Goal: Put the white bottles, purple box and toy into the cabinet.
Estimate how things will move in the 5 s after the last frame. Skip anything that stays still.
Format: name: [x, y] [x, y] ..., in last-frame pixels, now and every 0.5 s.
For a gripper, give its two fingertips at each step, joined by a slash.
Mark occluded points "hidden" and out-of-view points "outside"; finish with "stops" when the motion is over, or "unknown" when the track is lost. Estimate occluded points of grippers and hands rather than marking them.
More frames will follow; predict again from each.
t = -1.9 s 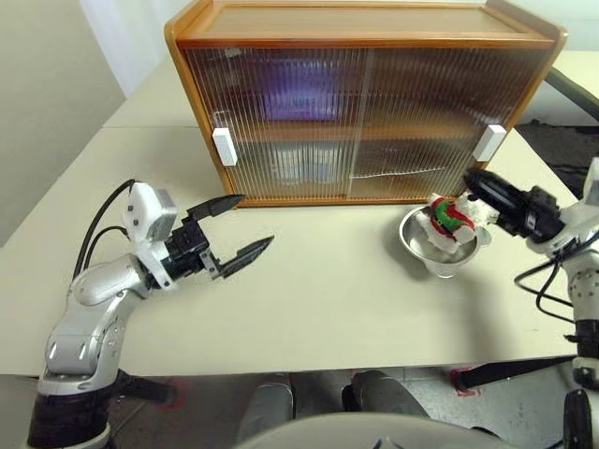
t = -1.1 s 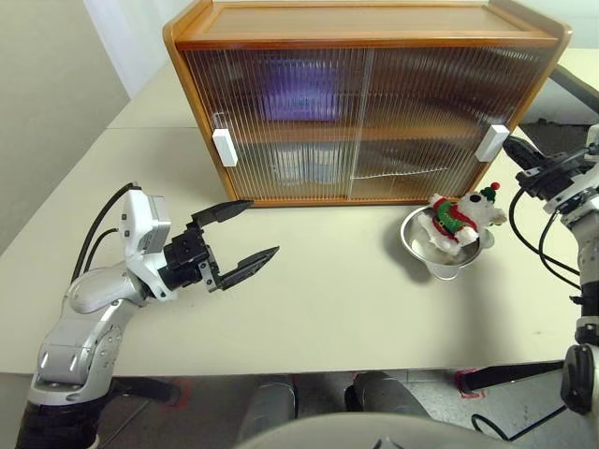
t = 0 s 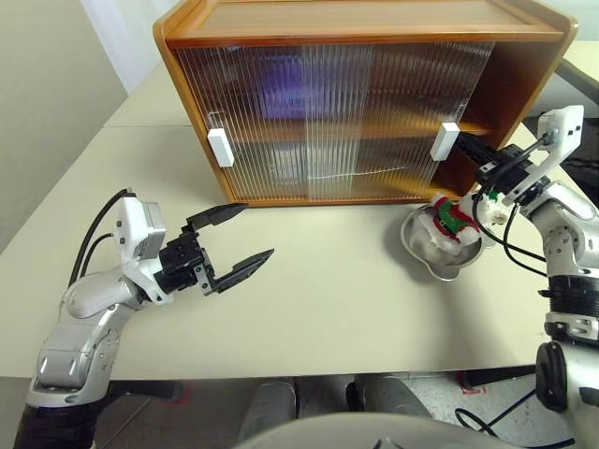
ribbed glass sliding door: [384, 117] [352, 117] [323, 117] [300, 118] stops
white plush toy in Christmas outfit: [461, 220] [461, 220] [461, 220] [461, 220] [462, 220] [469, 222] [469, 222] [467, 222] [464, 220] [470, 199] [481, 132]
left gripper: [248, 205]/[274, 249] [249, 206]/[274, 252] [255, 204]/[279, 253] [256, 192]/[281, 241] [255, 185]/[280, 232] [259, 193]/[281, 241] [259, 197]/[280, 246] [259, 196]/[280, 245] [257, 193]/[280, 241] [255, 195]/[277, 243] [253, 199]/[274, 246]
right gripper: [459, 133]/[456, 138] [427, 132]/[425, 137] [399, 132]/[396, 137] [380, 131]/[378, 136] [406, 138]/[400, 146] [492, 176]/[477, 190] [496, 179]/[498, 188] [488, 192]/[478, 198] [485, 185]/[479, 191] [499, 167]/[495, 172] [536, 96]/[532, 102]

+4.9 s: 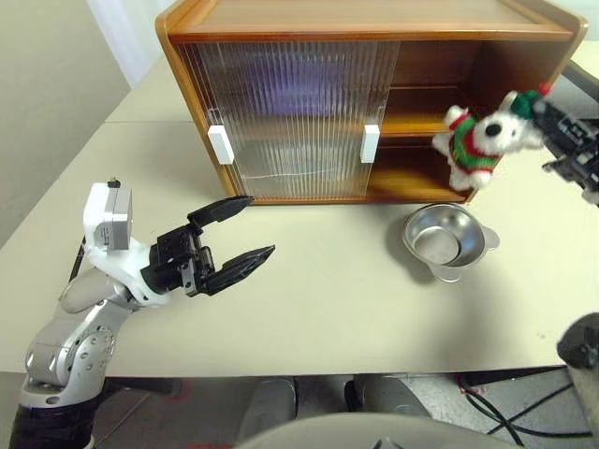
ribbed glass sliding door: [300, 118] [294, 118] [292, 118] stops
white plush toy in Christmas outfit: [483, 139] [475, 104] [455, 98] [433, 94] [416, 90] [410, 86] [412, 88] stops
stainless steel bowl: [446, 239] [439, 237] [438, 236] [436, 236] [435, 236] [435, 236] [434, 236] [438, 237] [438, 237] [438, 237] [435, 217]
right gripper: [537, 101]/[533, 108] [533, 75]/[528, 80] [511, 76]/[506, 80] [485, 81]/[479, 85] [462, 80]/[457, 84] [454, 74]/[448, 78] [470, 92]/[462, 96] [475, 149]/[471, 155] [475, 185]/[475, 199] [475, 221]/[480, 243] [474, 199]/[476, 211]

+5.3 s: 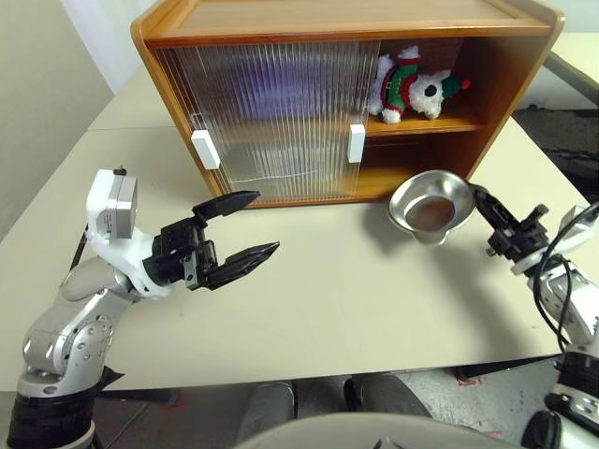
stainless steel bowl: [432, 205] [425, 169] [413, 161] [417, 163] [411, 161] [402, 158] [402, 158] [402, 159] [402, 160] [407, 162] [408, 162]
right gripper: [474, 185]/[474, 192] [473, 162]/[468, 168] [458, 159]/[454, 164] [459, 162]/[455, 166] [451, 161]/[445, 166] [443, 157]/[434, 168] [439, 168]/[429, 188] [400, 193]/[393, 210] [328, 192]/[324, 195] [321, 154]/[318, 157] [329, 144]/[325, 147]

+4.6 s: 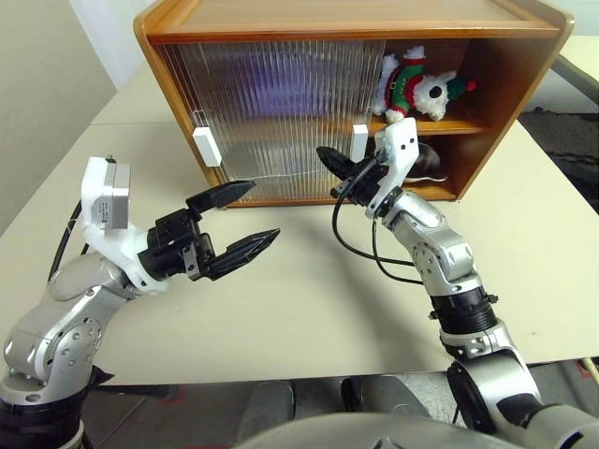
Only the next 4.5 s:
ribbed glass sliding door: [291, 117] [294, 116] [298, 114] [304, 113] [328, 113] [360, 112] [393, 112] [426, 111] [436, 113] [437, 113]
left gripper: [256, 183]/[280, 229] [256, 187]/[279, 233] [256, 190]/[278, 237] [256, 191]/[279, 238] [257, 193]/[279, 240] [257, 194]/[277, 241] [256, 195]/[276, 242] [255, 196]/[275, 244] [240, 201]/[263, 245] [219, 206]/[245, 244]
right gripper: [320, 147]/[316, 150] [331, 143]/[327, 146] [342, 139]/[338, 142] [349, 136]/[344, 139] [376, 131]/[372, 134] [408, 128]/[403, 131] [440, 127]/[435, 130] [472, 126]/[466, 129] [458, 158]/[443, 172] [455, 187]/[436, 207]

